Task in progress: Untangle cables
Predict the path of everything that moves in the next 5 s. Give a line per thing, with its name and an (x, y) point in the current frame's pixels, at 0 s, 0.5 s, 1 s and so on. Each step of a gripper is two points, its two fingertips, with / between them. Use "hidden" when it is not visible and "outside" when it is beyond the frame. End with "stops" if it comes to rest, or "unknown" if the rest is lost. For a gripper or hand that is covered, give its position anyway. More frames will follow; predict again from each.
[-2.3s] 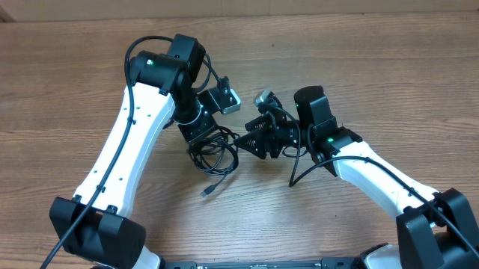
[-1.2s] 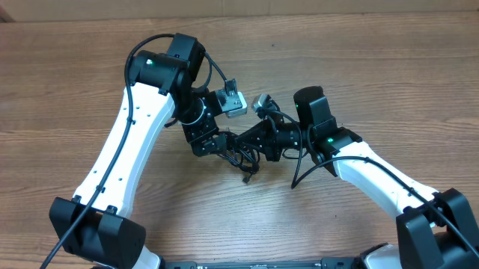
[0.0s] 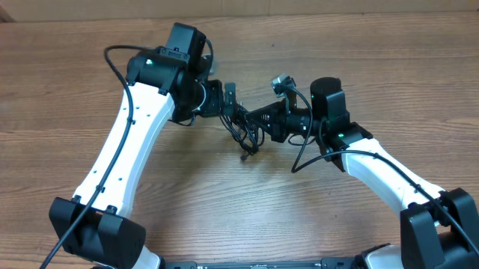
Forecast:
black cable bundle: (242, 129) (237, 122) (234, 139) (236, 142) (237, 145) (238, 148) (245, 142) (246, 140) (242, 152) (245, 151) (249, 148)
robot's left gripper: (198, 114)/(235, 107) (177, 111)/(211, 92) (146, 103)/(185, 92) (162, 101)/(193, 111) (190, 105)/(207, 128) (199, 113)/(209, 140) (209, 120)/(214, 148) (225, 120)/(226, 150) (229, 118)/(230, 150) stops
robot's right gripper: (248, 116)/(248, 116) (246, 111)/(246, 111) (242, 122)/(242, 122) (243, 131)/(243, 131) (244, 132)/(244, 132) (242, 125)/(242, 125) (251, 114)/(251, 114) (251, 115)/(251, 115) (252, 120)/(251, 120) (251, 121)/(251, 121) (256, 118)/(256, 118)

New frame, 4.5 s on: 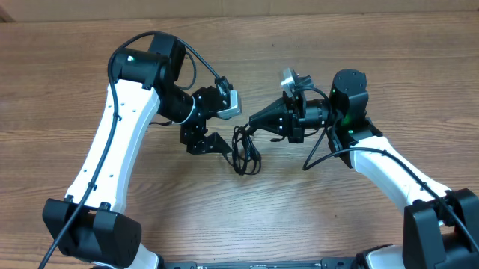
black cable bundle: (245, 151) (249, 148) (256, 147) (263, 152) (266, 155) (266, 155) (266, 146) (271, 119) (277, 93) (273, 90) (272, 93)
robot's left gripper: (230, 120)/(231, 150) (230, 120)/(231, 150) (231, 123)/(234, 149) (231, 123)/(234, 149) (230, 122)/(234, 151) (229, 123)/(235, 151) (229, 121)/(236, 149) (220, 113)/(234, 131) (227, 107)/(242, 116) (230, 95)/(245, 104) (246, 100)/(254, 104)
robot's right gripper: (251, 121)/(251, 121) (256, 118)/(256, 118) (260, 116)/(281, 118) (265, 135)/(290, 137) (266, 155)/(287, 151) (261, 159)/(276, 153) (265, 155)/(265, 155) (282, 123)/(283, 123) (284, 92)/(284, 92) (279, 94)/(279, 94) (276, 96)/(276, 96)

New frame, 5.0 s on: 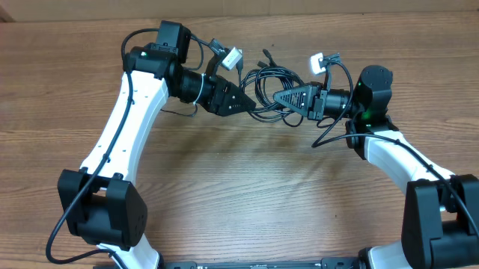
black cable bundle: (272, 93) (272, 93) (272, 93) (271, 93) (268, 96) (254, 82) (250, 61) (254, 61) (254, 61) (251, 62) (251, 63)
robot's left gripper: (246, 100)/(254, 104) (249, 101)/(252, 103) (247, 103)/(253, 105) (249, 105)/(250, 106) (249, 106)/(250, 106) (238, 91)/(238, 91) (237, 69)/(237, 69) (244, 70)/(244, 70) stops
robot's right gripper: (276, 96)/(276, 96) (276, 96)/(276, 96) (276, 96)/(276, 96) (276, 96)/(276, 96) (275, 101)/(276, 93) (273, 104)/(278, 108) (261, 100)/(264, 113) (248, 90)/(249, 107) (252, 86)/(251, 100) (253, 84)/(252, 99) (255, 82)/(254, 96)

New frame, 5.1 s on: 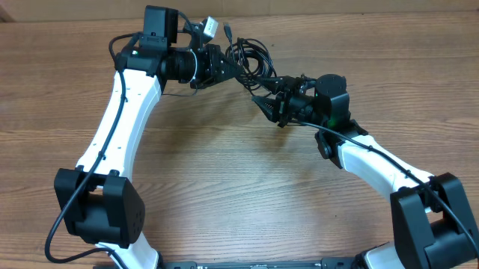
black cable bundle: (251, 63) (257, 64) (263, 65) (260, 69) (263, 75) (242, 111) (239, 113) (237, 116) (234, 114) stops
robot's left gripper: (242, 70)/(242, 70) (256, 76)/(256, 75) (258, 77)/(258, 77) (256, 79)/(261, 76) (251, 75)/(254, 73) (229, 63)/(232, 61) (228, 69)/(232, 67) (211, 93)/(220, 95) (209, 100)/(219, 101) (217, 98)/(224, 100) (217, 97)/(224, 99)
robot's right gripper: (256, 82)/(254, 96) (257, 80)/(256, 95) (258, 83)/(257, 91) (256, 88)/(256, 88) (254, 101)/(254, 101) (250, 119)/(250, 119) (249, 125)/(249, 125) (249, 127)/(249, 127) (244, 122)/(244, 122) stops

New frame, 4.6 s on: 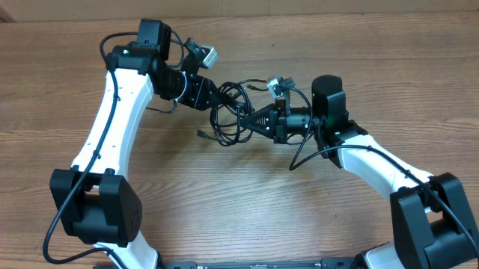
black cable bundle: (233, 113) (234, 112) (236, 111) (199, 100) (181, 104) (213, 111) (230, 122) (222, 131) (238, 133) stops
robot's left gripper: (217, 97)/(224, 100) (219, 97)/(225, 99) (223, 96)/(224, 96) (193, 94)/(193, 94) (181, 90)/(182, 90) (202, 97)/(202, 97) (226, 109)/(226, 109) (215, 114)/(216, 115) (242, 115)/(242, 115) (250, 111)/(250, 111) (256, 105)/(256, 105)
robot's right gripper: (242, 123)/(242, 123) (241, 124)/(241, 124) (241, 123)/(241, 123) (241, 126)/(241, 126) (245, 132)/(247, 127) (244, 124)/(250, 116) (247, 120)/(257, 113) (257, 106)/(268, 100) (262, 113)/(271, 112) (250, 132)/(261, 130) (247, 136)/(259, 138)

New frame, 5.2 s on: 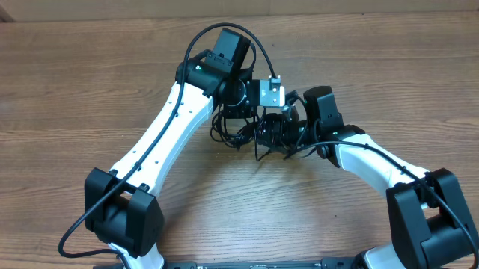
black cable bundle: (238, 130) (241, 133) (244, 135) (248, 137) (263, 126) (273, 113) (273, 100) (269, 96) (267, 99) (267, 103) (265, 107)
robot's left gripper: (258, 101)/(258, 102) (260, 100)/(260, 101) (268, 106)/(268, 106) (268, 112)/(268, 112) (253, 131)/(253, 131) (245, 149)/(245, 149) (245, 152)/(245, 153) (228, 99)/(231, 110) (228, 68)/(239, 91) (254, 61)/(266, 97) (259, 53)/(272, 86)
robot's right gripper: (246, 133)/(257, 140) (252, 135)/(253, 135) (255, 126)/(262, 134) (254, 133)/(254, 133) (283, 113)/(283, 113) (285, 80)/(286, 81) (287, 64)/(287, 64) (289, 63)/(289, 63) (286, 66)/(286, 66) (285, 69)/(285, 69) (284, 73)/(284, 73)

